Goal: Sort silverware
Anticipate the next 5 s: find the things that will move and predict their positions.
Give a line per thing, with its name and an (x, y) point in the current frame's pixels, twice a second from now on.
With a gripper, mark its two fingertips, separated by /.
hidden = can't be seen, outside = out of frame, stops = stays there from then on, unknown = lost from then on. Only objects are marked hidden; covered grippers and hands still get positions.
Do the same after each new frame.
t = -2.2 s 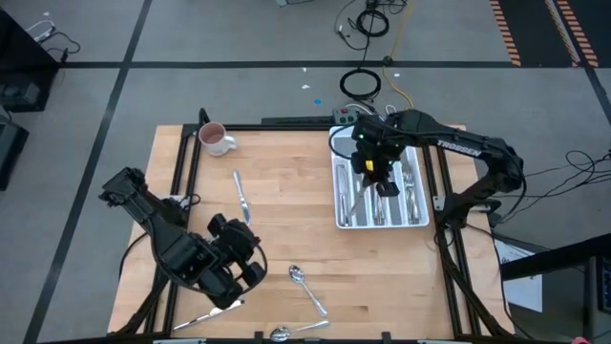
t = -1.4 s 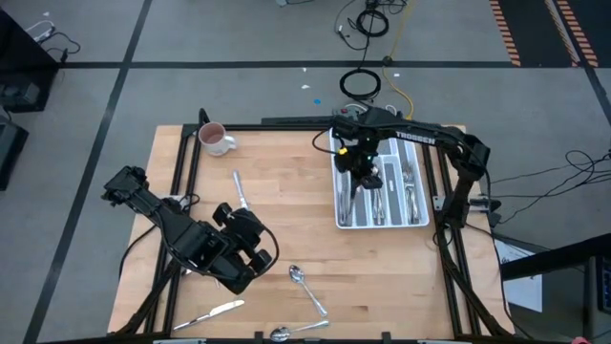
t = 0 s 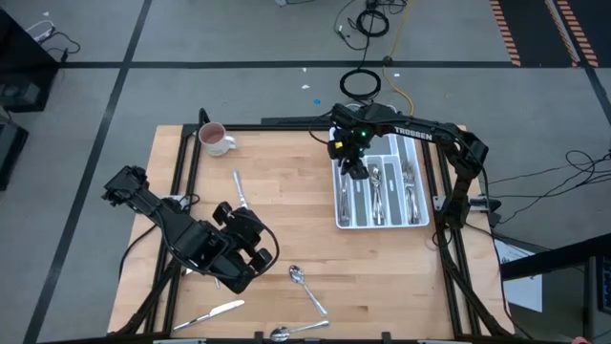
robot's left gripper: (263, 224)/(264, 226) (263, 224)/(265, 226) (263, 224)/(265, 226) (268, 227)/(269, 229) (286, 244)/(286, 247) (307, 266)/(306, 268) (282, 265)/(282, 267) (252, 285)/(253, 287) (246, 281)/(247, 283) stops
robot's right gripper: (341, 172)/(339, 166) (341, 170)/(339, 163) (340, 171)/(337, 160) (331, 200)/(328, 190) (381, 251)/(372, 239) (412, 297)/(405, 282) (327, 295)/(329, 280) (297, 281)/(302, 269) (299, 286)/(307, 276) (301, 287)/(309, 277) (309, 291)/(314, 283)

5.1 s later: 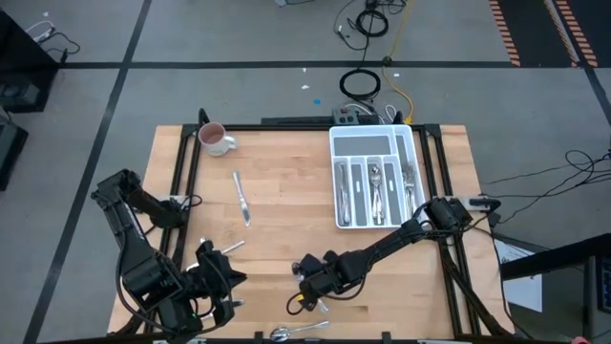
silver spoon: (308, 288) hidden hidden (362, 227) (378, 191) stops
robot's left gripper: (247, 276)/(247, 278) (247, 276)/(247, 278) (246, 275)/(247, 277) (246, 271)/(247, 274) (246, 265)/(247, 268) (249, 258)/(250, 261) (251, 255)/(252, 257) (253, 251)/(254, 254) (244, 237)/(245, 239) (218, 246)/(223, 248) (206, 265)/(216, 266)
robot's right gripper: (310, 289)/(314, 284) (317, 284)/(317, 284) (336, 267)/(336, 267) (341, 241)/(341, 241) (369, 189)/(369, 189) (378, 175)/(378, 175) (378, 184)/(378, 184) (376, 186)/(377, 186) (364, 182)/(372, 181) (357, 172)/(367, 168) (358, 173)/(368, 169)

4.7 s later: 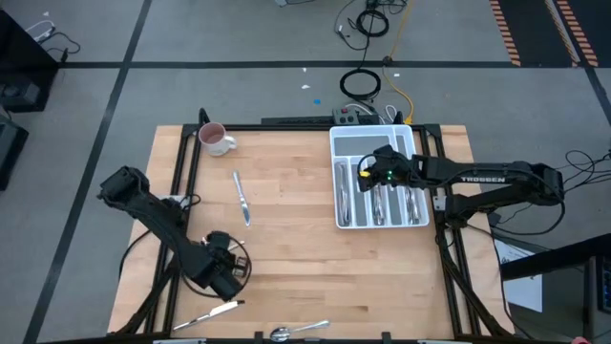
robot's left gripper: (221, 258)/(228, 260) (197, 258)/(209, 257) (205, 252)/(217, 250) (193, 243)/(205, 241) (199, 239)/(210, 238) (206, 240)/(213, 240) (212, 240)/(212, 240) (235, 238)/(235, 238) (222, 218)/(225, 220) (228, 223)/(230, 226) (222, 237)/(223, 241)
robot's right gripper: (358, 173)/(367, 169) (358, 173)/(368, 169) (359, 174)/(368, 168) (359, 174)/(368, 168) (359, 174)/(368, 168) (359, 174)/(368, 168) (359, 174)/(368, 169) (359, 174)/(368, 169) (357, 176)/(367, 171) (357, 180)/(366, 174) (354, 186)/(362, 179)

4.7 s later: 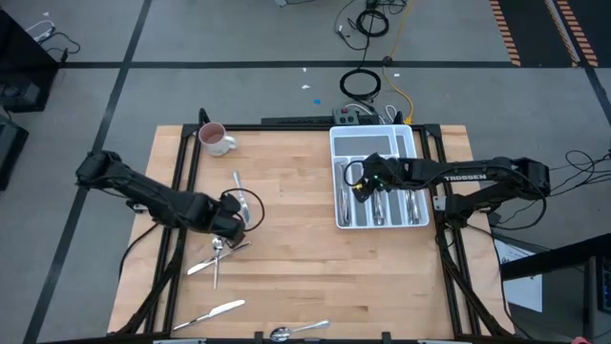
silver spoon: (217, 261) (217, 261) (217, 261) (217, 261) (211, 263) (221, 257) (254, 235) (311, 202) (338, 195) (365, 188) (377, 189)
robot's left gripper: (228, 221)/(230, 224) (220, 239)/(225, 246) (210, 229)/(216, 241) (217, 234)/(220, 246) (218, 242)/(218, 242) (230, 239)/(230, 239) (263, 219)/(263, 219) (308, 175)/(308, 175) (351, 157)/(351, 157) (375, 155)/(375, 155) (378, 158)/(378, 158)
robot's right gripper: (356, 184)/(365, 177) (353, 185)/(361, 178) (348, 182)/(357, 175) (347, 181)/(356, 175) (348, 181)/(356, 175) (347, 181)/(356, 176) (341, 178)/(348, 173) (388, 154)/(387, 149) (395, 153)/(395, 148) stops

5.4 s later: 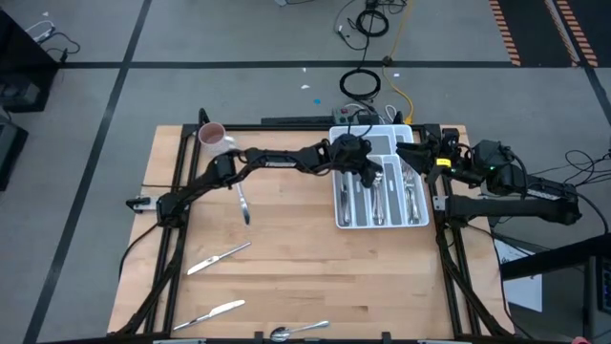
robot's left gripper: (379, 167)/(379, 167) (377, 171)/(378, 172) (374, 167)/(378, 171) (375, 159)/(379, 168) (280, 141)/(287, 149) (245, 159)/(255, 162) (232, 179)/(242, 179) (235, 185)/(244, 183) (238, 192)/(247, 190) (239, 191)/(240, 191) (251, 190)/(251, 190)

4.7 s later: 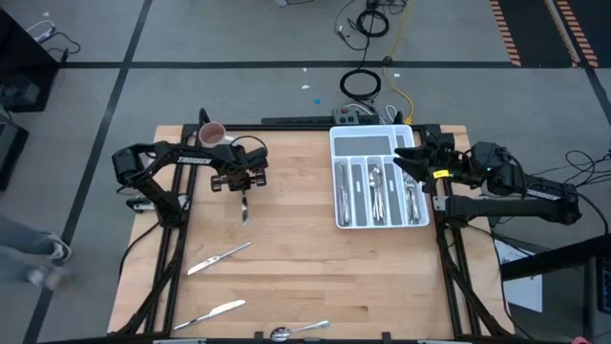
silver table knife: (244, 199) (260, 200) (264, 199) (268, 198) (269, 198) (269, 198) (269, 198) (277, 200) (285, 202) (293, 204) (300, 213)
robot's left gripper: (242, 191)/(243, 191) (259, 190)/(259, 189) (275, 184)/(275, 184) (252, 181)/(252, 181) (234, 176)/(234, 176) (214, 170)/(215, 170) (206, 167)/(207, 167) stops
robot's right gripper: (392, 159)/(393, 151) (392, 159)/(393, 151) (379, 164)/(381, 156) (337, 180)/(343, 173) (289, 175)/(297, 167) (266, 181)/(276, 175) (265, 184)/(276, 180) (265, 188)/(275, 183) (284, 200)/(289, 198) (299, 212)/(299, 211) (300, 211)/(300, 211)

